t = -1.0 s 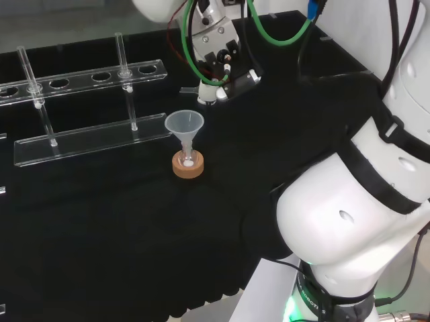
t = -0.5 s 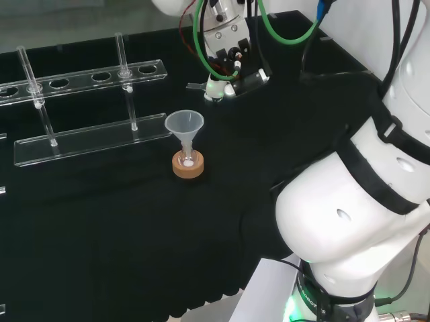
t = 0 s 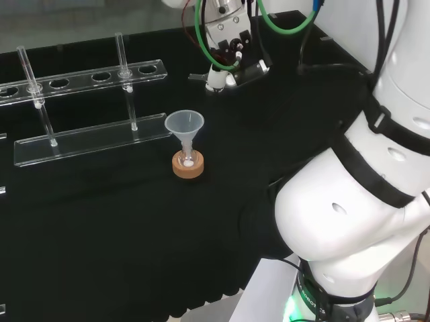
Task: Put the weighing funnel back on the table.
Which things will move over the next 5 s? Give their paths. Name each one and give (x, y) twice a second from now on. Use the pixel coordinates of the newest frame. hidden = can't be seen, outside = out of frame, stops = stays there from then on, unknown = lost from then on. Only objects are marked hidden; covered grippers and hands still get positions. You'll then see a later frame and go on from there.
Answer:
glass weighing funnel: (209, 80) (210, 73) (214, 80) (215, 95) (212, 106) (209, 111) (210, 114) (213, 114) (211, 115) stops
robot's hand: (223, 82) (223, 74) (226, 78) (226, 96) (221, 106) (218, 112) (217, 114) (219, 114) (219, 115) (214, 118) (215, 118)

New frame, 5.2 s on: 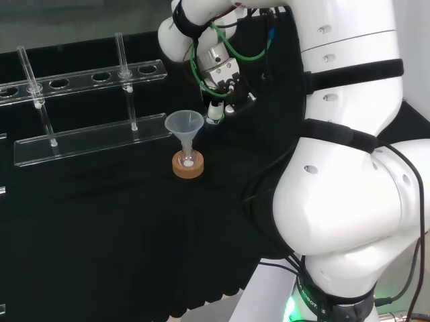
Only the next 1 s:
robot's hand: (216, 119) (212, 114) (211, 106)

